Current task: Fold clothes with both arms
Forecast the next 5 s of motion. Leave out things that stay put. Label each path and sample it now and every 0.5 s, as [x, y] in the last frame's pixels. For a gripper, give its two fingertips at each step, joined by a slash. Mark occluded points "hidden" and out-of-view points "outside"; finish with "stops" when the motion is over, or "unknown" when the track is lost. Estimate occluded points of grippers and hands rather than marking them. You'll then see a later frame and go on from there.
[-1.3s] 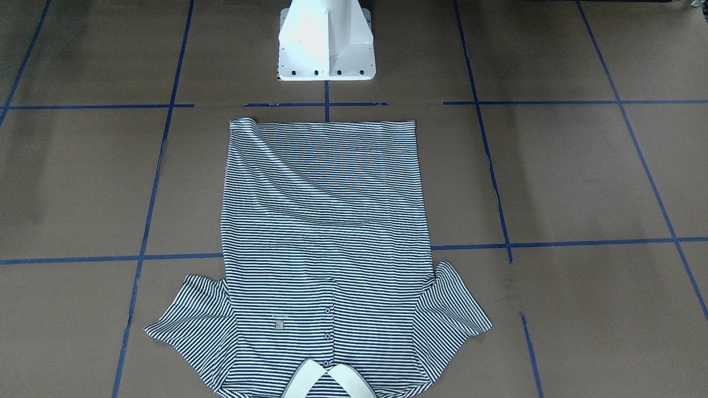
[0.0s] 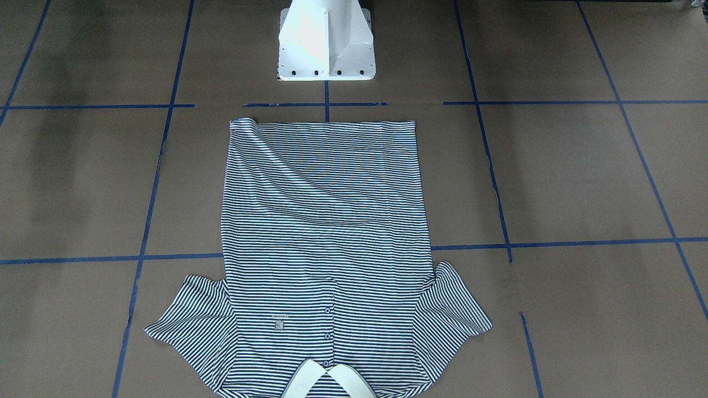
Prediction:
robot's left gripper: outside outside outside outside outside outside outside outside outside outside outside/[675, 143]
robot's right gripper: outside [88, 251]/[45, 254] [148, 308]/[107, 307] [168, 327]/[131, 325] [167, 335]/[135, 333] [164, 336]/[141, 335] [170, 327]/[169, 327] [229, 308]/[229, 308] [279, 320]/[279, 319] [279, 335]/[278, 335] [303, 333]/[273, 327]

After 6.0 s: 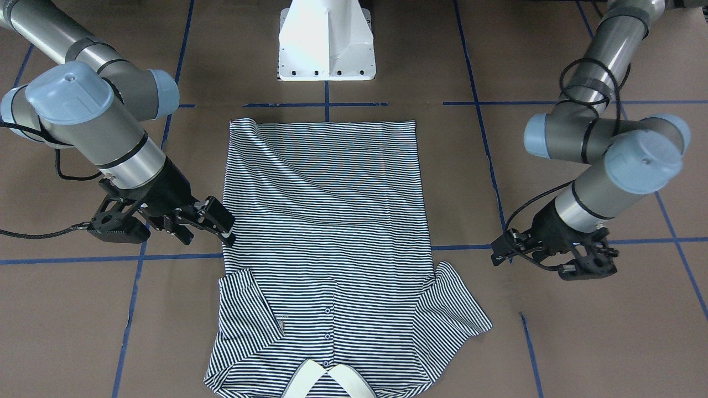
robot's left gripper: [534, 259]/[496, 260] [506, 290]/[472, 294] [494, 309]/[472, 311] [491, 318]/[472, 320] [497, 323]/[477, 325] [494, 328]/[475, 329] [483, 330]/[483, 330] [475, 321]/[474, 321] [435, 308]/[435, 308] [409, 325]/[408, 325] [397, 324]/[397, 324]
robot's right gripper: [236, 248]/[196, 246] [220, 244]/[180, 243] [220, 244]/[180, 243] [221, 243]/[181, 243] [222, 243]/[183, 242] [223, 243]/[183, 242] [223, 243]/[183, 242] [224, 242]/[185, 241] [226, 242]/[186, 241] stops

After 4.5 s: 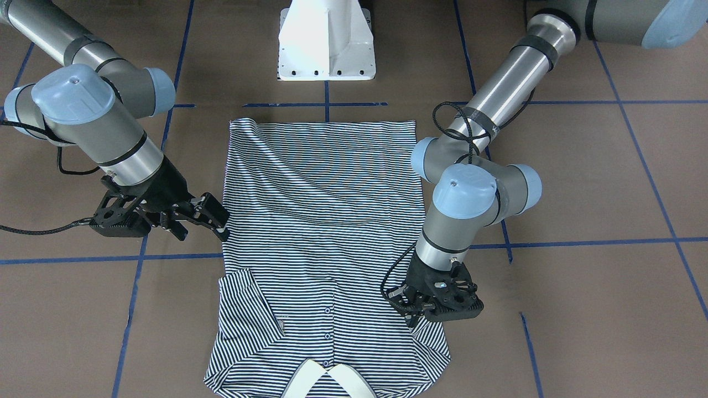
robot's left gripper: [410, 323]/[409, 323] [398, 325]/[398, 325] [399, 312]/[381, 313] [414, 255]/[383, 250] [419, 236]/[389, 230] [418, 235]/[388, 229] [419, 235]/[388, 230] [419, 235]/[389, 230] [420, 235]/[389, 230] [421, 235]/[391, 230] [426, 215]/[398, 210]
robot's right gripper: [227, 242]/[187, 241] [229, 241]/[190, 241] [241, 232]/[203, 231] [279, 172]/[247, 169] [268, 140]/[241, 132] [245, 129]/[223, 120] [243, 129]/[223, 121] [244, 129]/[226, 121] [243, 129]/[229, 123] [237, 126]/[237, 126] [229, 120]/[229, 120]

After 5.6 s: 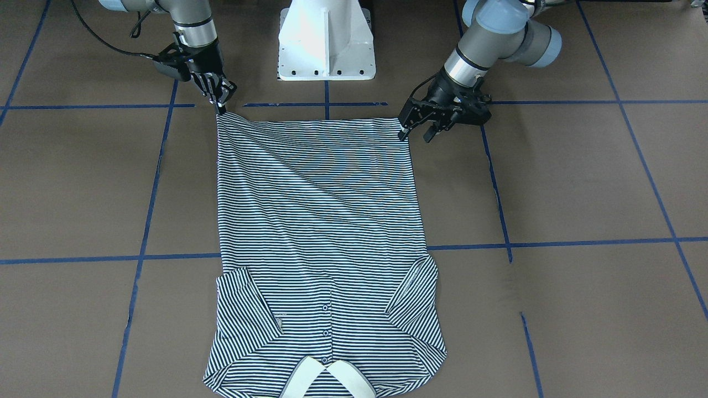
striped polo shirt: [321, 263] [321, 263] [321, 263] [321, 263] [320, 262] [317, 253] [313, 244] [312, 243] [311, 247] [311, 252] [312, 260]
robot's left gripper: [423, 144]/[400, 142] [411, 120]/[391, 120] [409, 119]/[394, 120] [408, 121]/[396, 122] [402, 121]/[401, 122] [404, 113]/[404, 113] [411, 99]/[411, 99] [404, 79]/[404, 79] [401, 68]/[401, 68] [400, 125]/[399, 125] [418, 208]/[417, 208]
robot's right gripper: [222, 116]/[222, 116] [223, 116]/[223, 116] [223, 116]/[223, 115] [223, 116]/[223, 115] [223, 115]/[223, 115] [224, 110]/[223, 110] [222, 95]/[222, 95] [218, 85]/[218, 85] [209, 79]/[209, 79] [217, 123]/[217, 123] [200, 202]/[199, 202]

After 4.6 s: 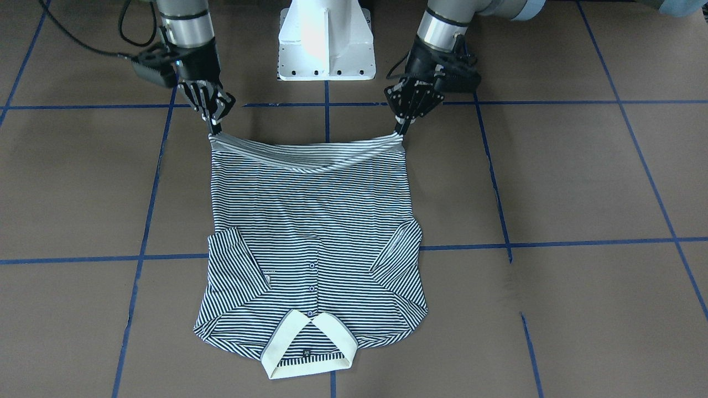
striped polo shirt: [311, 253] [312, 262] [313, 271] [314, 276] stops
robot's left gripper: [400, 142]/[399, 142] [424, 219]/[423, 220] [427, 260]/[426, 260] [435, 280]/[435, 280] [441, 290]/[441, 290] [442, 299]/[442, 299] [442, 299]/[441, 300] [450, 295]/[428, 300] [449, 295]/[426, 300] [447, 292]/[424, 296] [443, 278]/[420, 282]
robot's right gripper: [216, 138]/[216, 138] [196, 216]/[196, 216] [195, 274]/[195, 273] [198, 298]/[197, 298] [193, 312]/[193, 311] [195, 317]/[194, 316] [197, 321]/[196, 320] [198, 324]/[198, 324] [198, 325]/[196, 324] [220, 317]/[192, 302] [216, 253]/[189, 239]

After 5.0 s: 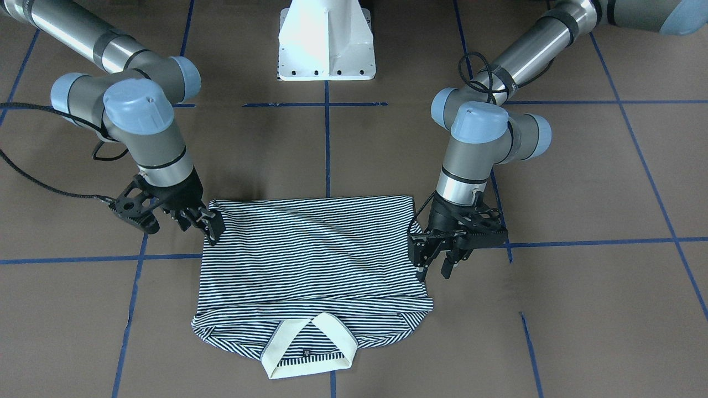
striped polo shirt: [313, 280] [313, 280] [313, 280] [311, 277] [307, 273] [304, 270] [285, 218] [260, 148] stops
robot's left gripper: [443, 278]/[420, 281] [444, 276]/[421, 279] [444, 275]/[421, 278] [446, 274]/[423, 278] [447, 274]/[424, 278] [443, 272]/[420, 275] [438, 268]/[415, 271] [416, 244]/[394, 245] [397, 201]/[376, 201] [376, 156]/[358, 156] [381, 147]/[363, 150]
robot's right gripper: [215, 250]/[189, 236] [226, 209]/[202, 196] [230, 206]/[209, 195] [227, 209]/[210, 200] [218, 206]/[217, 206] [212, 180]/[211, 180] [223, 105]/[223, 105] [241, 46]/[238, 44] [250, 41]/[230, 26] [247, 65]/[225, 46] [245, 82]/[224, 63]

